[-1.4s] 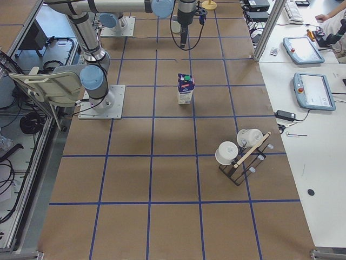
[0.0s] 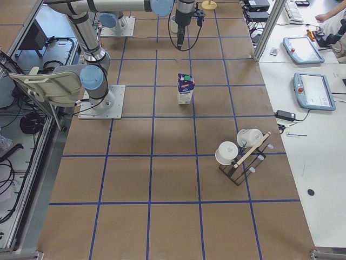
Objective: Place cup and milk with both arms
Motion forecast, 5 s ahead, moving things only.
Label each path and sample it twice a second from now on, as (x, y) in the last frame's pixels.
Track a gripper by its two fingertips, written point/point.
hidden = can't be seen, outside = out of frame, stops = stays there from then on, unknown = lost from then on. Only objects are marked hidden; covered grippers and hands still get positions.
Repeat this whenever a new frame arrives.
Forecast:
right gripper: (179, 50)/(180, 46) (179, 50)/(180, 47) (179, 51)/(180, 47) (183, 58)/(183, 53) (189, 67)/(188, 62) (192, 74)/(191, 70) (192, 80)/(191, 75) (190, 84)/(188, 79) (189, 84)/(188, 79) (188, 83)/(187, 79) (187, 79)/(187, 76)
left gripper: outside outside outside outside outside outside (176, 22)/(176, 19) (176, 23)/(176, 21) (172, 27)/(172, 25) (169, 31)/(169, 29) (166, 37)/(166, 35)

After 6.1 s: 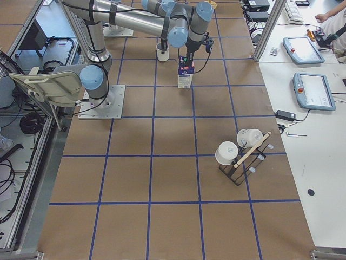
purple and white milk carton: (185, 73) (181, 68) (177, 64) (174, 61) (172, 58) (170, 57) stops
right gripper: (187, 65)/(187, 61) (182, 60)/(182, 56) (178, 56)/(178, 52) (175, 53)/(175, 49) (173, 49)/(173, 46) (171, 48)/(171, 45) (170, 49)/(170, 45) (169, 49)/(169, 44) (175, 48)/(175, 44) (182, 47)/(182, 44) (186, 50)/(186, 46)

